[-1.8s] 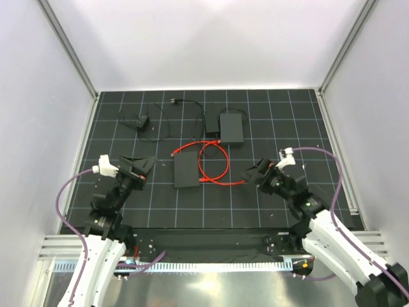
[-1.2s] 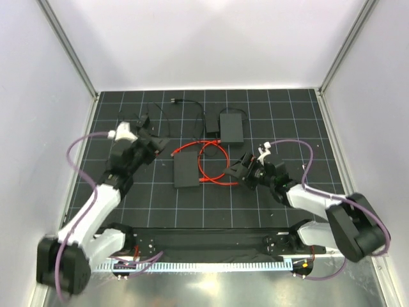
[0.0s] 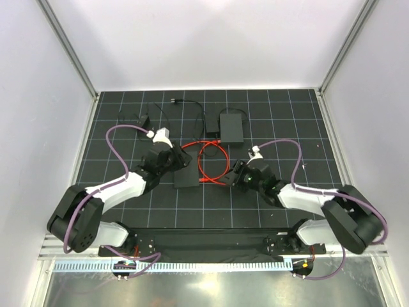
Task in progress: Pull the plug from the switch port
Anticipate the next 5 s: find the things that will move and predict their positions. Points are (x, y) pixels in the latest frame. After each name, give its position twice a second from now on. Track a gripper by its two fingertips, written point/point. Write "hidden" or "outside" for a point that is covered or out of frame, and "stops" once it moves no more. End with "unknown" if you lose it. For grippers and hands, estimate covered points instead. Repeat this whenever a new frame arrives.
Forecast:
black network switch: (186, 169) (186, 169) (186, 169) (186, 169) (186, 169) (185, 169) (185, 169) (185, 168) (186, 162) stops
black network switch: (231, 129) (231, 129) (231, 129) (231, 129) (231, 129) (231, 129) (231, 129) (232, 127) (233, 122) stops
red ethernet cable: (206, 159) (206, 159) (206, 159) (206, 159) (206, 159) (206, 159) (205, 159) (206, 156) (205, 149) (205, 146) (205, 146)
red ethernet cable: (220, 166) (220, 166) (220, 164) (221, 165) (221, 166) (221, 167) (221, 169) (223, 163) (222, 152) stops
black power brick with cord: (212, 123) (212, 123) (212, 123) (212, 123) (212, 123) (212, 123) (212, 123) (212, 123) (211, 117) stops
right gripper: (219, 179)/(231, 187) (228, 182)/(237, 190) (234, 181)/(238, 188) (238, 159)/(243, 166) (220, 167)/(226, 178) (217, 178)/(222, 189) (216, 179)/(222, 190) (218, 170)/(225, 178) (222, 156)/(229, 164) (220, 155)/(227, 163) (209, 165)/(217, 173)

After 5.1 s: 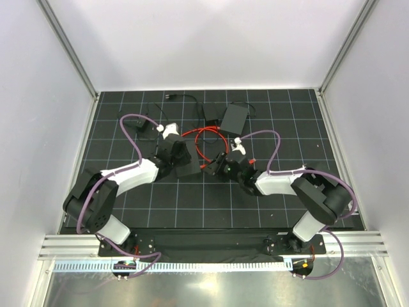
right gripper: (204, 169)/(213, 177) (203, 165)/(209, 173) (203, 166)/(209, 175) (202, 166)/(207, 176) (201, 166)/(207, 176) (200, 165)/(206, 173) (201, 164)/(205, 171) (202, 164)/(206, 171) (205, 165)/(209, 174) (205, 168)/(212, 177) (203, 168)/(210, 178)

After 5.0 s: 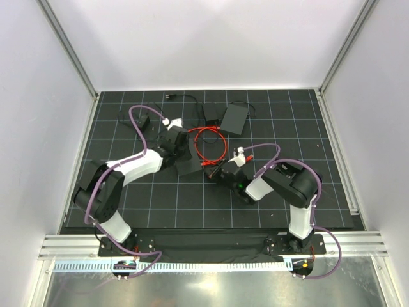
left gripper: (192, 157)/(189, 159) (191, 155)/(188, 158) (189, 154)/(185, 157) (185, 155)/(182, 157) (184, 153)/(181, 156) (186, 154)/(183, 157) (188, 155)/(185, 157) stops
right gripper: (203, 168)/(210, 178) (200, 169)/(207, 179) (198, 173)/(205, 182) (195, 168)/(203, 178) (194, 166)/(201, 176) (195, 163)/(201, 173) (199, 164)/(204, 172) (201, 164)/(204, 171) (202, 163)/(204, 169) (203, 163)/(204, 168) (209, 164)/(209, 168)

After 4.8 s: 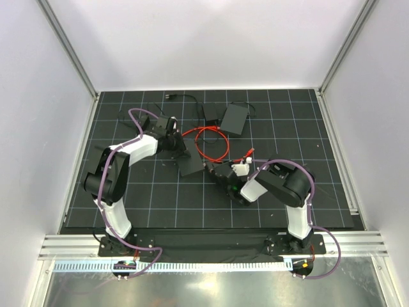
black network switch: (189, 157) (189, 161) (189, 166) (189, 166) (191, 168) (193, 171) stops
red ethernet cable: (206, 145) (207, 145) (212, 144) (222, 143) (236, 140) (250, 137) (266, 134) (289, 129) (289, 139) (281, 138) (276, 133)
red ethernet cable: (219, 146) (218, 146) (214, 147) (215, 151) (222, 152) (228, 152) stops
left gripper: (190, 154)/(188, 157) (188, 159)/(185, 162) (190, 165)/(187, 168) stops
right gripper: (205, 162)/(205, 166) (218, 169)/(217, 173) (231, 164)/(230, 168) (250, 155)/(250, 158) (271, 142)/(270, 146) (278, 128)/(276, 131) (286, 117)/(284, 120) (311, 111)/(309, 114) (314, 139)/(312, 142) (308, 147)/(305, 150) (304, 147)/(297, 153)

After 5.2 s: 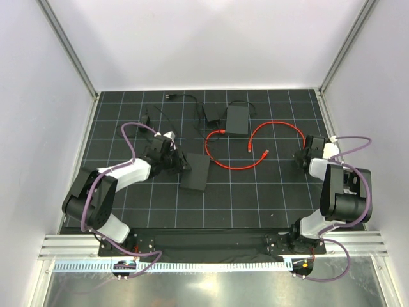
red ethernet cable: (275, 132) (275, 132) (275, 132) (275, 132) (276, 132) (280, 127) (287, 111) stops
right gripper: (304, 148)/(295, 155) (295, 131)/(287, 137) (253, 133)/(246, 135) (252, 148)/(246, 147) (252, 148)/(248, 148) (257, 142)/(253, 141) (262, 121)/(258, 120) (250, 131)/(250, 133) (238, 142)/(241, 146) (226, 153)/(231, 159) (206, 163)/(211, 170)

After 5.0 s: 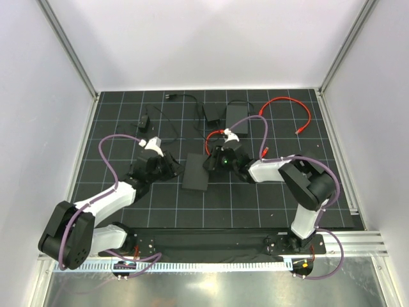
black network switch: (196, 172) (183, 179) (181, 180) (180, 179) (178, 178) stops
left gripper: (184, 168)/(181, 171) (182, 165)/(180, 169) (183, 164)/(181, 168) (185, 163)/(183, 167) (185, 164)/(183, 168) (182, 162)/(180, 165) (181, 165)/(178, 168) (180, 164)/(177, 167) (181, 163)/(178, 165) (180, 155)/(177, 158) (179, 159)/(176, 161)
right gripper: (204, 164)/(210, 171) (190, 171)/(196, 178) (197, 167)/(204, 174) (194, 162)/(201, 170) (188, 159)/(195, 169) (187, 159)/(194, 168) (186, 160)/(192, 169) (185, 158)/(191, 167) (184, 158)/(190, 165) (182, 157)/(188, 162) (182, 157)/(187, 162)

